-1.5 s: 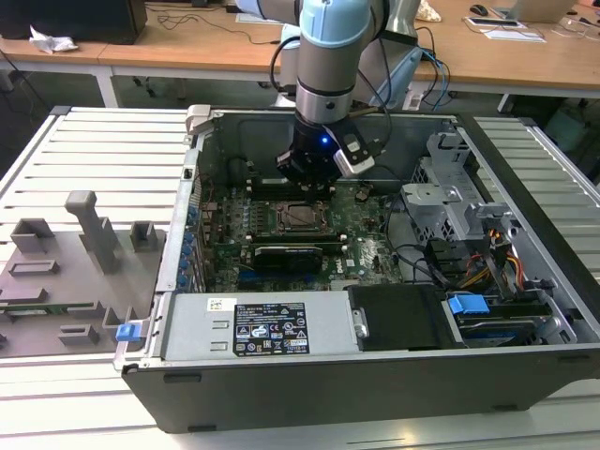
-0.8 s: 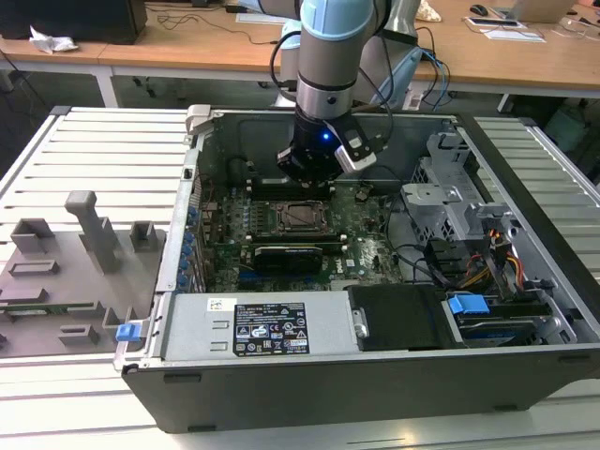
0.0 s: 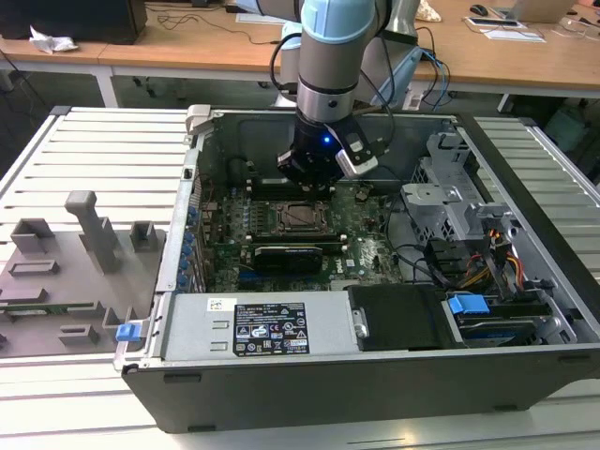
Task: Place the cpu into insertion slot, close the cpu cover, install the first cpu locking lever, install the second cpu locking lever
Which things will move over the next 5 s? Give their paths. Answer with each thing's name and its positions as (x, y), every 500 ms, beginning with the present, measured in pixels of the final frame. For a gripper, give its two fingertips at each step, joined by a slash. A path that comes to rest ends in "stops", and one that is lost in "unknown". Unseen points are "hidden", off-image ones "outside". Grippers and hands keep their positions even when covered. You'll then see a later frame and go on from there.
gripper: (311, 208)/(310, 208) (311, 209)/(310, 209) (311, 211)/(311, 211) (312, 214)/(311, 214) (312, 213)/(312, 213) (313, 208)/(312, 208) (314, 214)/(313, 214) (314, 218)/(314, 218) (315, 215)/(314, 215) (316, 222)/(315, 222) (316, 225)/(315, 225)

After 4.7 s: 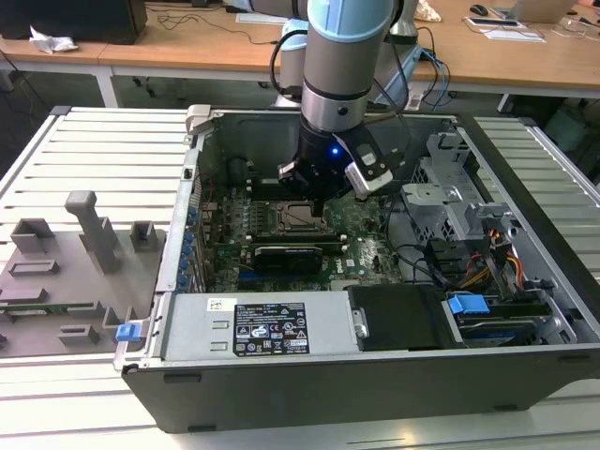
gripper: (316, 224)/(316, 224) (316, 227)/(316, 227) (314, 232)/(314, 232) (304, 233)/(304, 233) (301, 234)/(301, 234) (299, 237)/(298, 237) (287, 238)/(287, 238) (284, 238)/(283, 238) (278, 240)/(277, 240) stops

